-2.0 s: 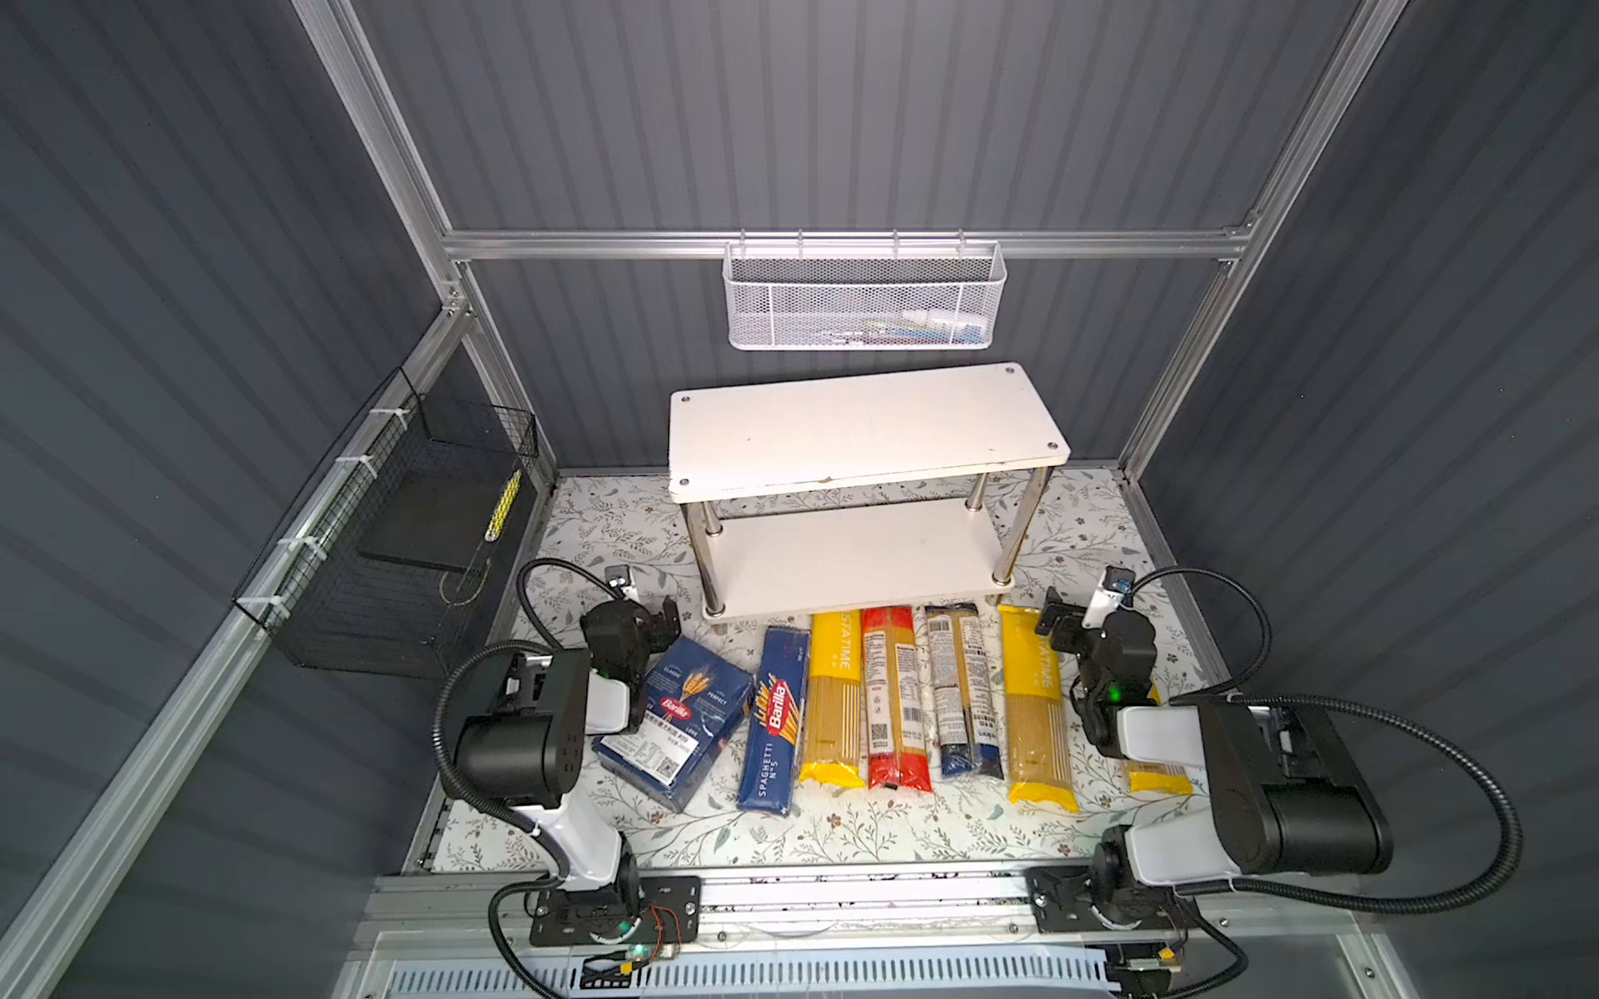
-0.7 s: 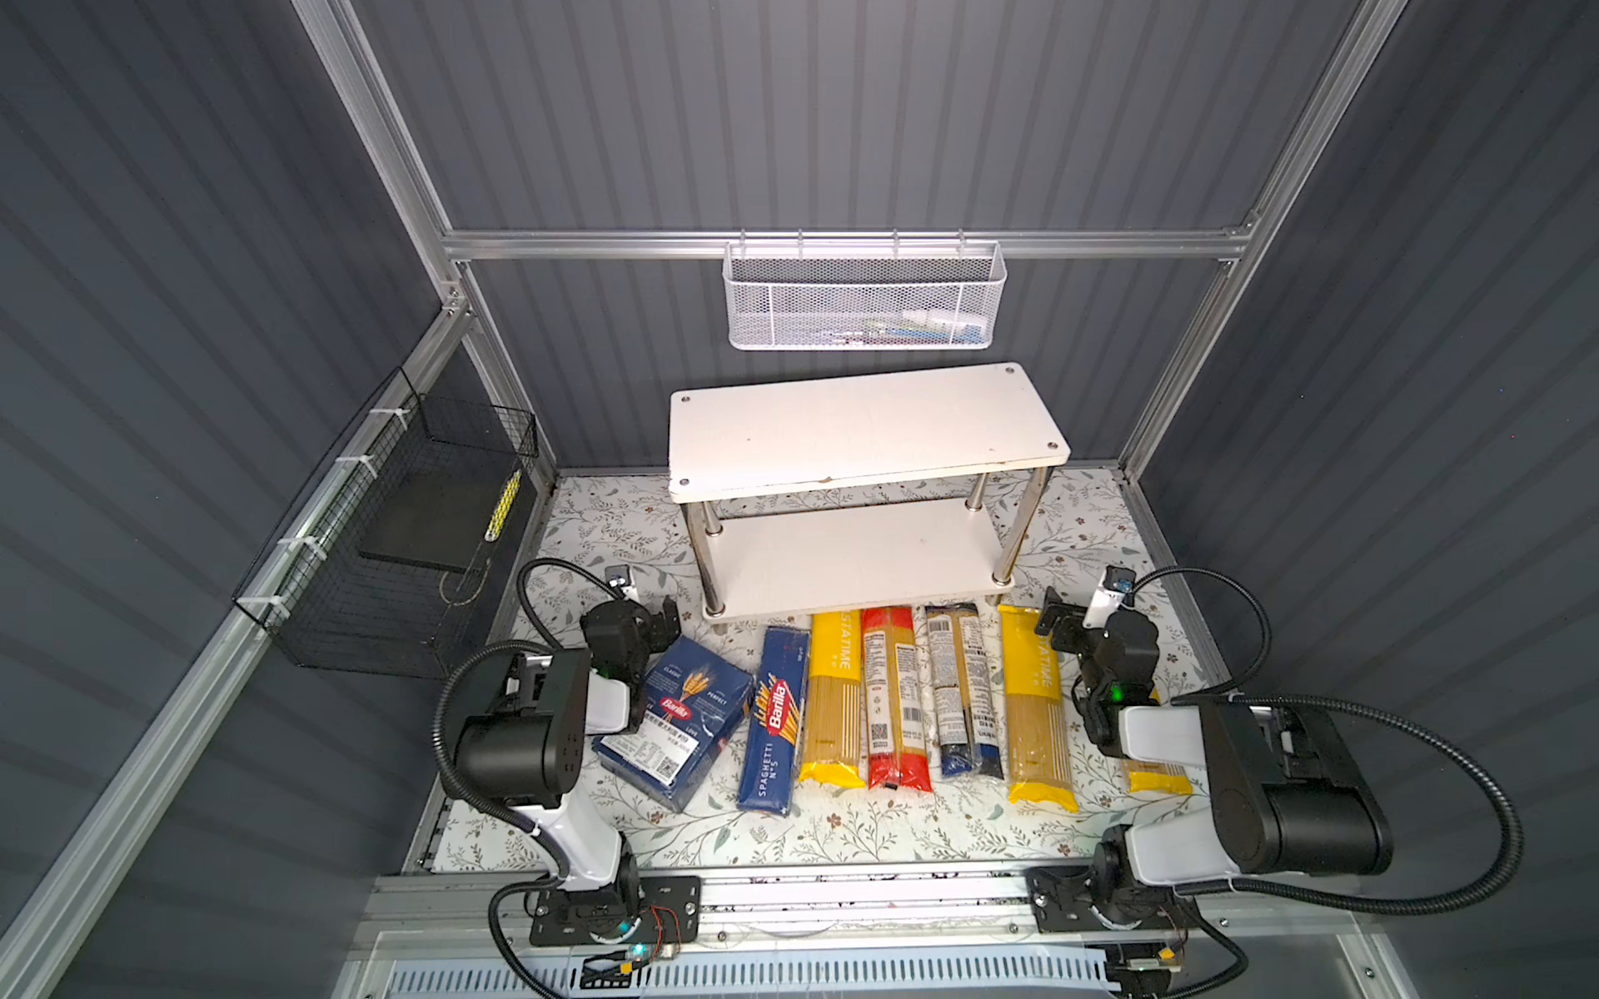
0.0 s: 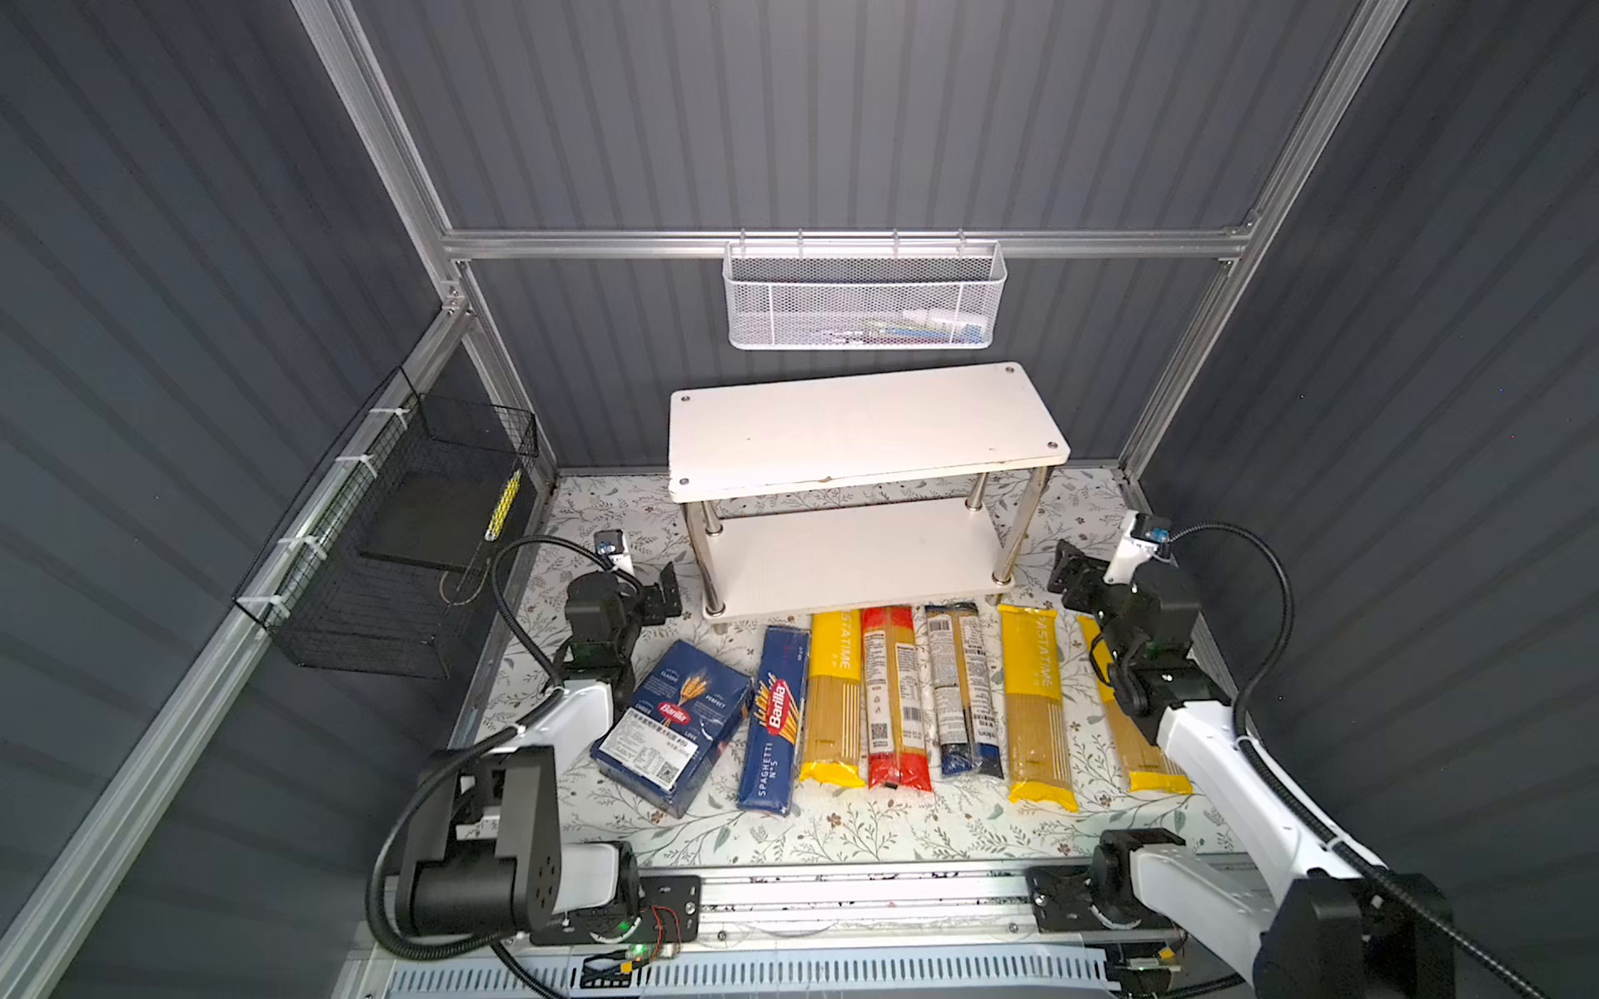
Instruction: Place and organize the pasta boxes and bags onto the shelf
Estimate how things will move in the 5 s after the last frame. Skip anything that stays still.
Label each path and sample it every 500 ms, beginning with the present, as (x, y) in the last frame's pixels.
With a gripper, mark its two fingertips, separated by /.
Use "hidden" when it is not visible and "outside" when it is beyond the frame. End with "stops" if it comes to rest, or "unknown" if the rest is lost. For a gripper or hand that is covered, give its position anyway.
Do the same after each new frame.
left gripper: (667, 564)/(675, 592) (677, 587)/(685, 614) (692, 622)/(695, 649) stops
right gripper: (1049, 587)/(1062, 542) (1012, 639)/(1022, 594) (1007, 667)/(1017, 624) (1001, 670)/(1008, 628) (998, 684)/(1003, 644) (999, 687)/(1004, 645) (1004, 687)/(1009, 645) (1010, 687)/(1015, 646) (1017, 687)/(1021, 651) stops

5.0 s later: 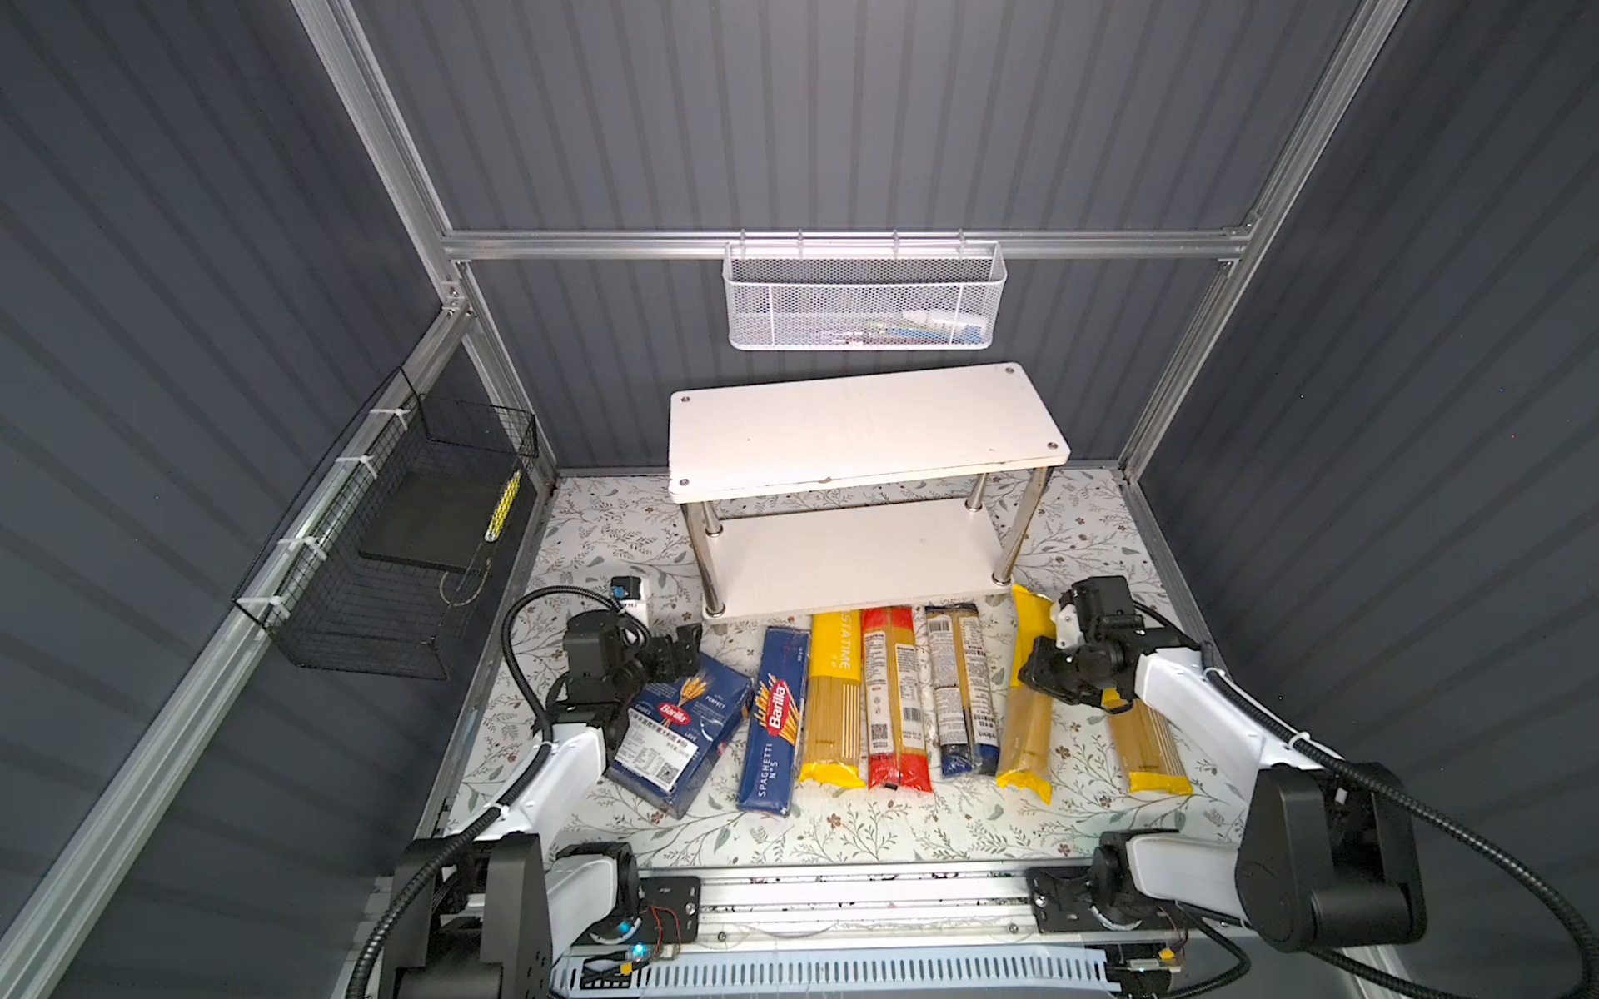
yellow spaghetti bag: (1029, 692) (1024, 674) (1037, 652) (1065, 616) (1088, 564) (1088, 506) (1057, 437) (1027, 390) (1022, 384) (1019, 389) (1014, 416)
right gripper: (1019, 677)/(1032, 649) (1012, 657)/(1025, 642) (1024, 637)/(1034, 629) (1051, 603)/(1061, 596) (1073, 552)/(1083, 544) (1074, 499)/(1084, 491) (1044, 432)/(1052, 422) (1014, 385)/(1024, 377) (1009, 379)/(1019, 372) (1007, 379)/(1016, 371) (1017, 398)/(1021, 385)

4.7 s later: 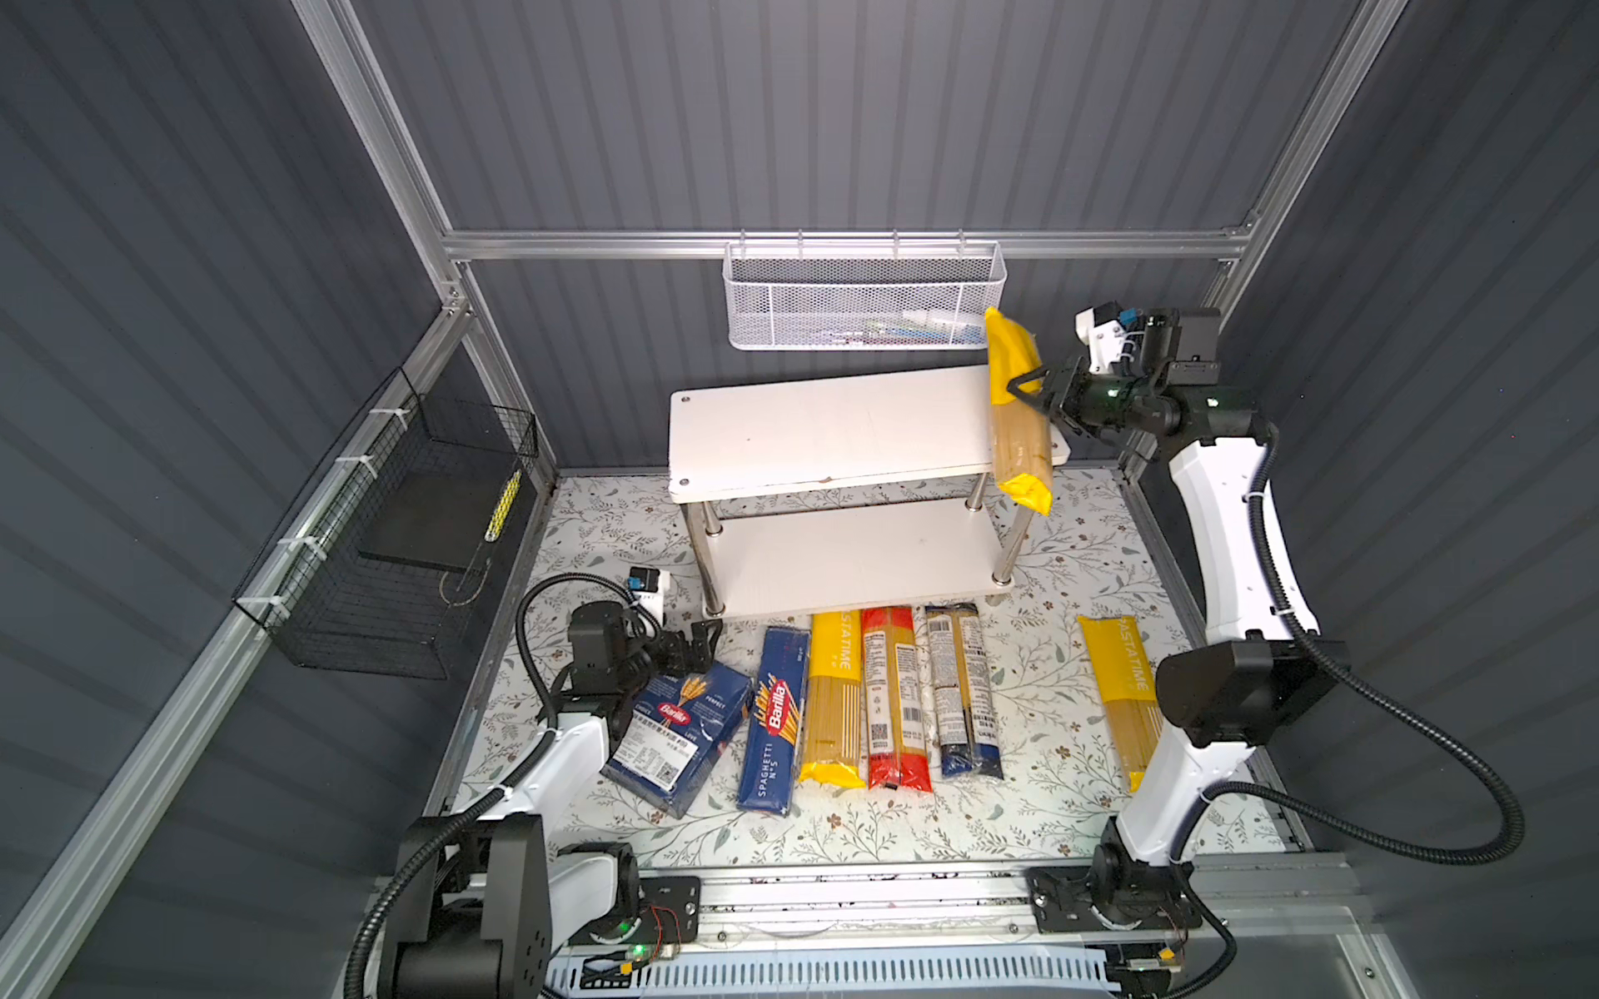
right gripper: (1007, 390)/(1014, 380) (1023, 404)/(1025, 389) (1009, 445)/(999, 420) (952, 479)/(937, 454) (933, 483)/(918, 460) (916, 498)/(901, 476) (921, 505)/(907, 482) (932, 509)/(919, 485) (931, 521)/(913, 497) (934, 554)/(909, 527) (941, 625)/(920, 597)

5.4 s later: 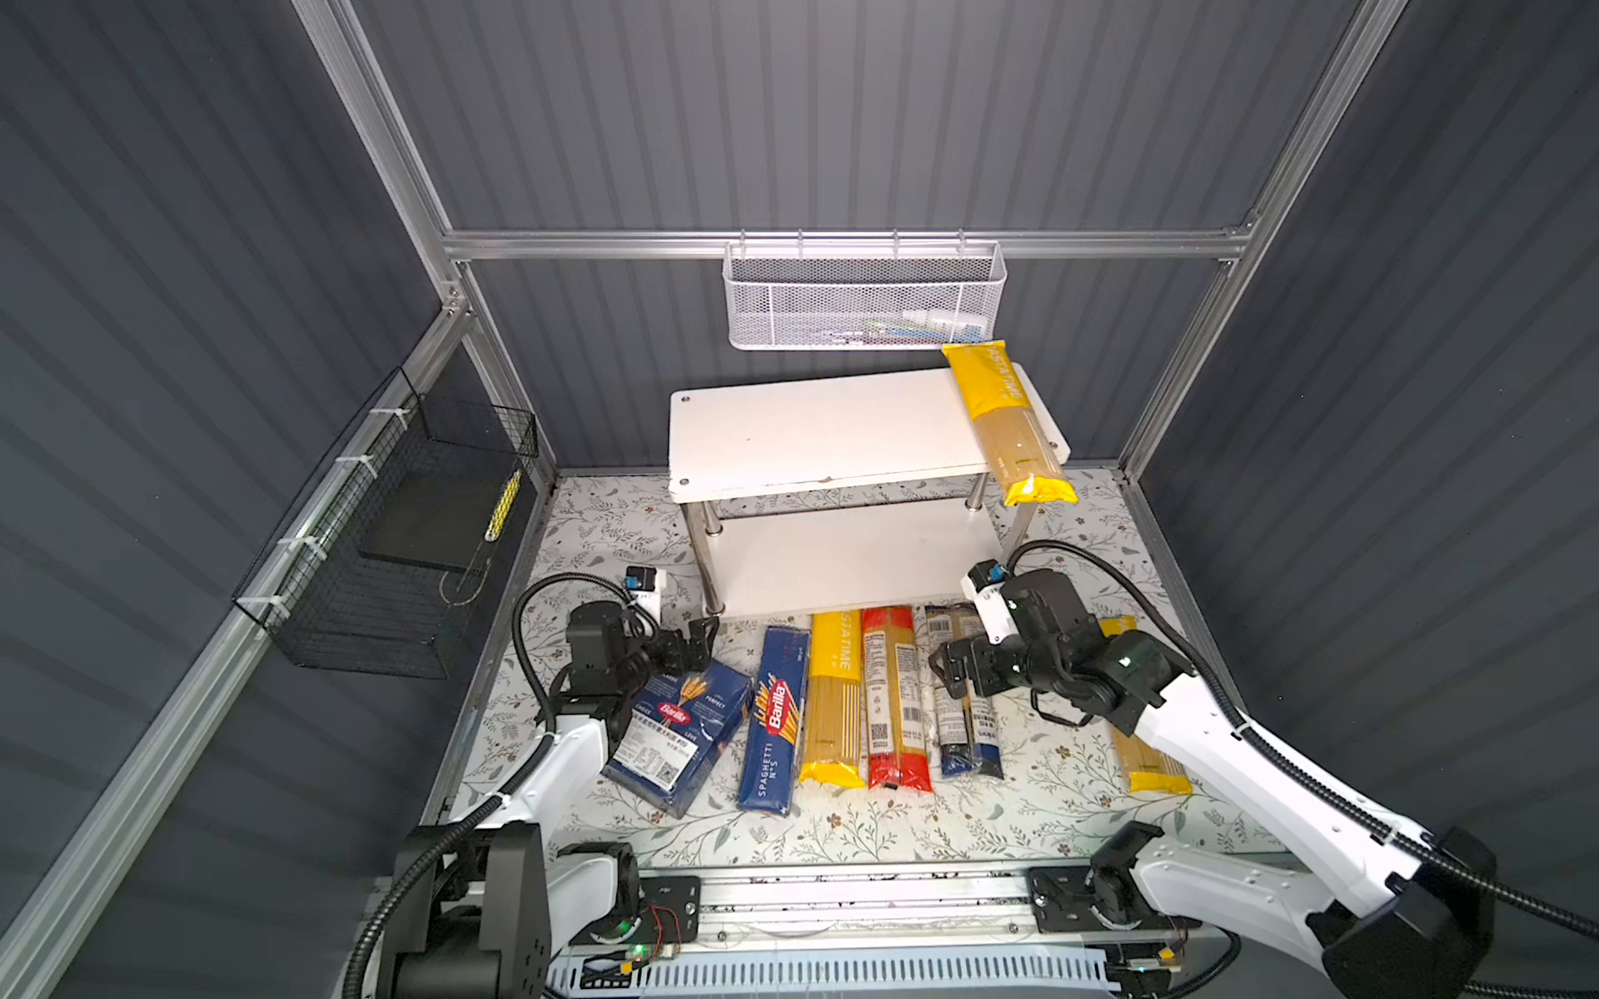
yellow spaghetti bag: (1132, 704) (1132, 704) (1132, 704) (1132, 704) (1132, 704) (1131, 704) (1130, 704) (1108, 706) (1100, 711) (1089, 714) (1074, 714)
right gripper: (947, 687)/(929, 657) (980, 668)/(986, 626) (1028, 654)/(1048, 612) (1078, 642)/(1106, 607) (1097, 639)/(1127, 609) (1102, 635)/(1132, 605) (1102, 637)/(1132, 607) (1085, 635)/(1119, 609) (1086, 652)/(1117, 620) (1074, 663)/(1106, 633) (1053, 673)/(1078, 640)

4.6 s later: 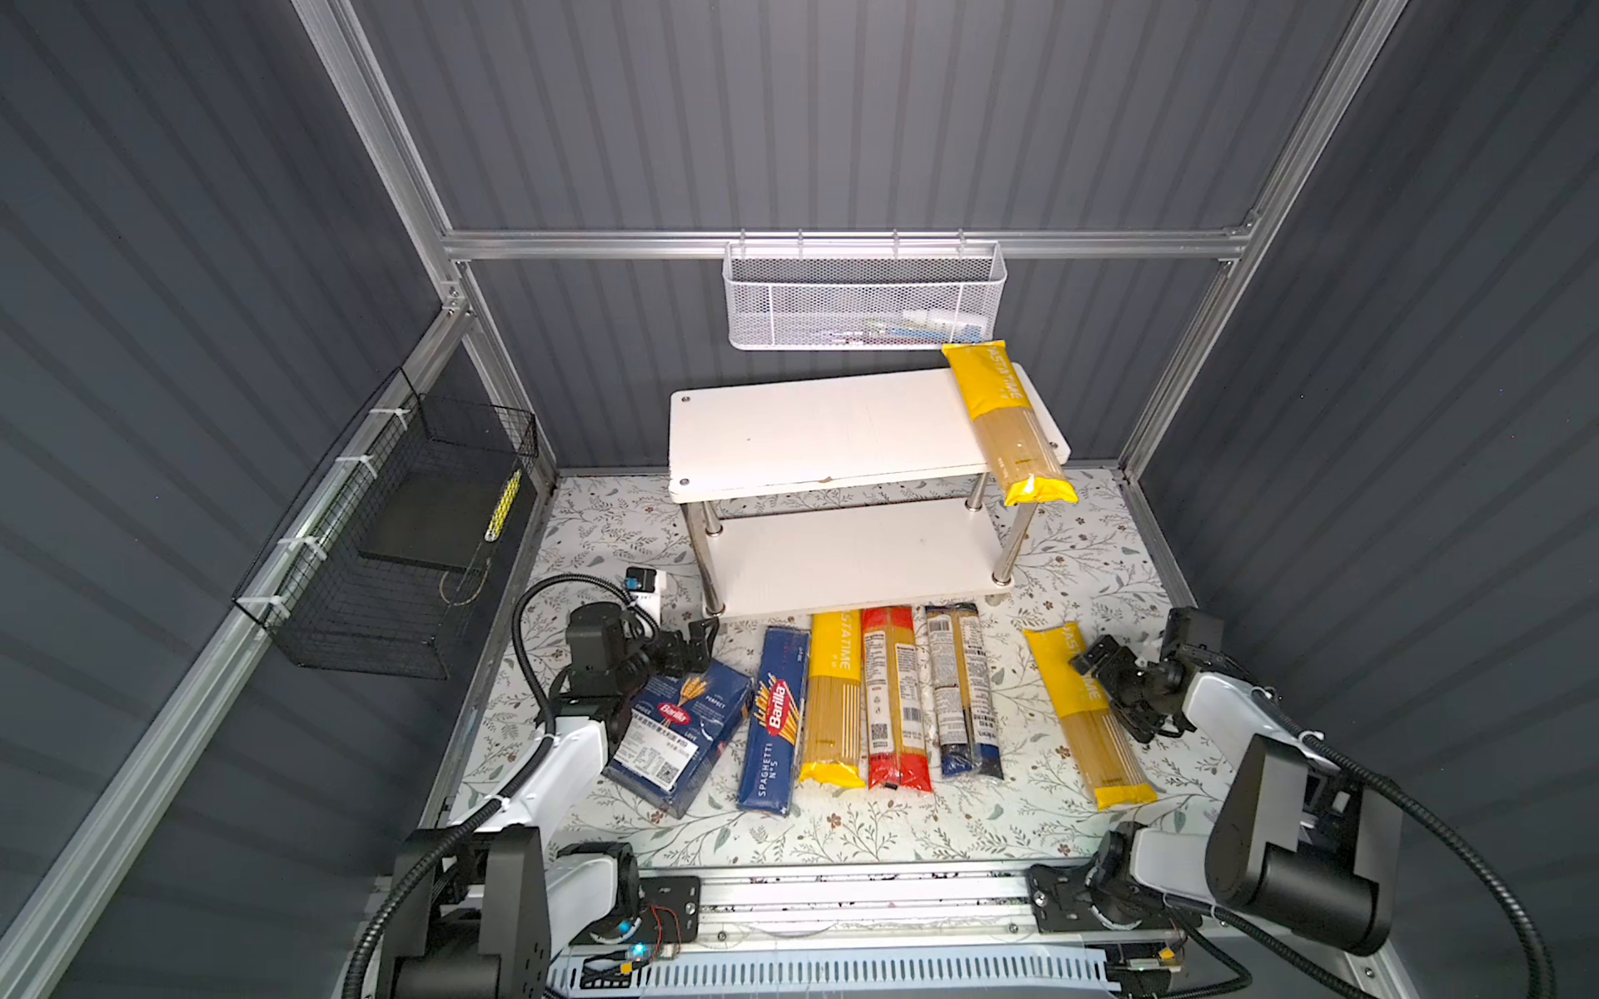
yellow spaghetti bag: (1087, 714) (1071, 714) (1056, 714) (1047, 714) (1047, 714) (1047, 714) (1047, 714) (1045, 714) (1043, 712) (1035, 705) (1030, 687)
right gripper: (1072, 664)/(1104, 634) (1050, 675)/(1074, 641) (1028, 685)/(1043, 648) (1014, 692)/(1024, 652) (1012, 692)/(1022, 652) (1014, 692)/(1022, 652) (1019, 692)/(1026, 652) (1025, 692)/(1031, 653) (1027, 692)/(1034, 654) (1022, 688)/(1034, 653) (1018, 672)/(1031, 649)

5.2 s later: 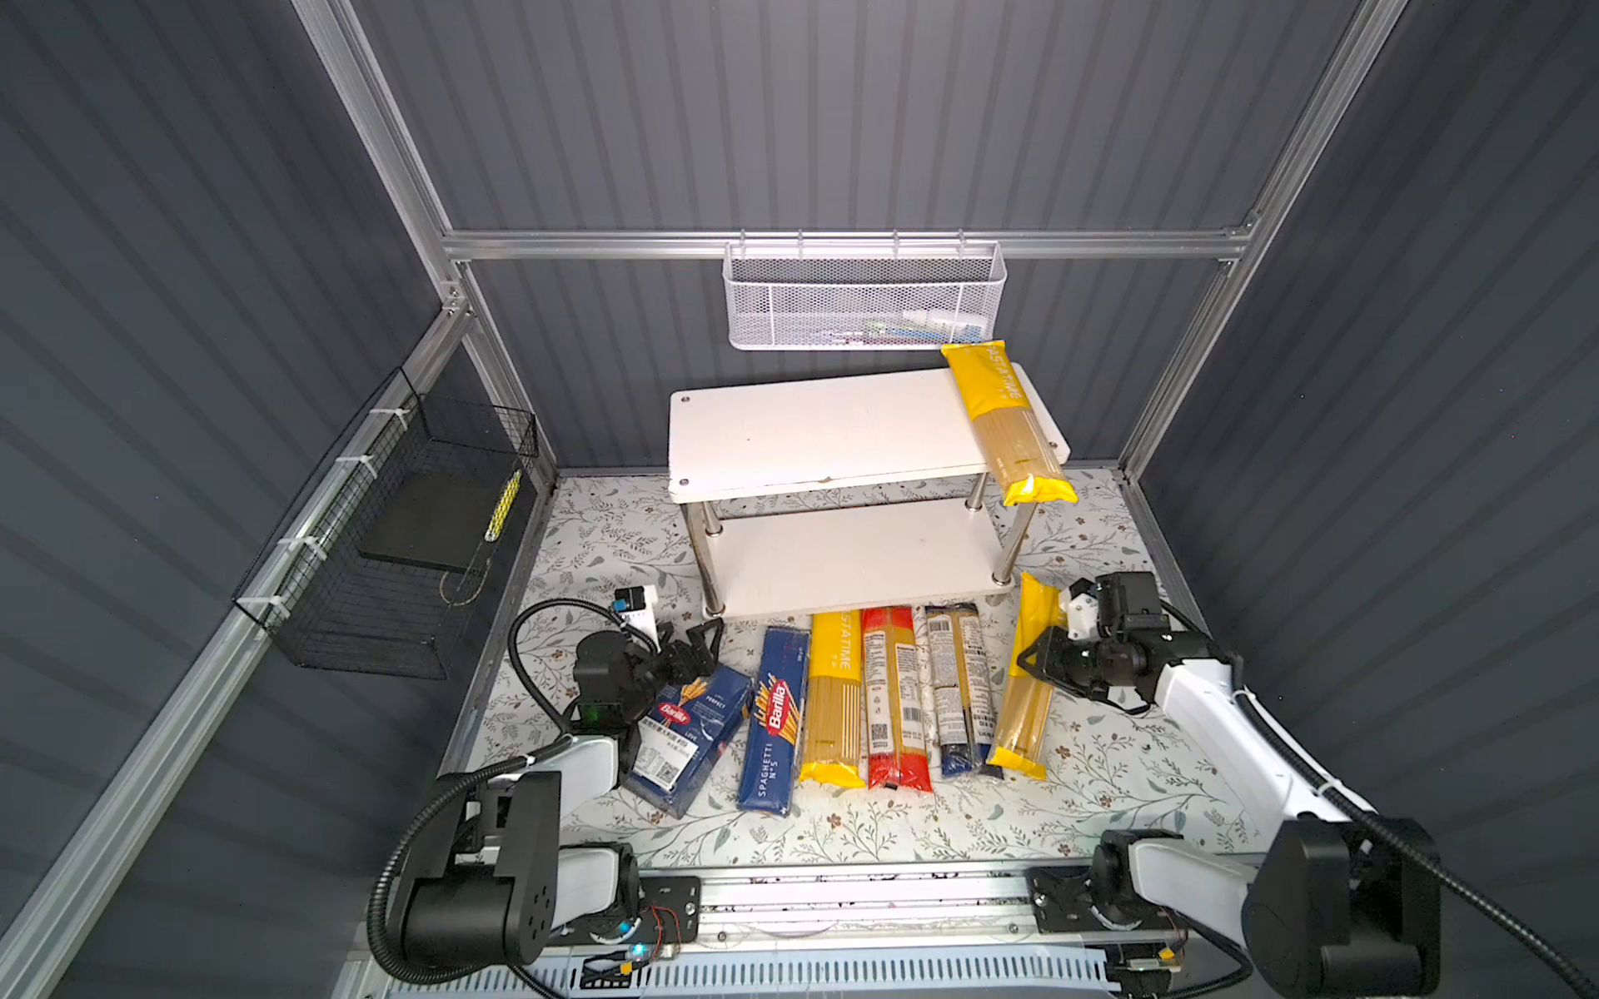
yellow spaghetti bag: (1029, 677) (1042, 649) (1063, 638) (1087, 617) (1077, 562) (1052, 509) (997, 468) (959, 430) (945, 401) stops
right gripper: (1017, 662)/(1029, 647) (1029, 637)/(1042, 627) (1045, 625)/(1058, 617) (1069, 607)/(1082, 599) (1060, 554)/(1071, 546) (1032, 502)/(1042, 495) (978, 463)/(988, 453) (942, 425)/(952, 416) (927, 396)/(937, 389) (926, 387)/(936, 378) (930, 386)/(940, 374)

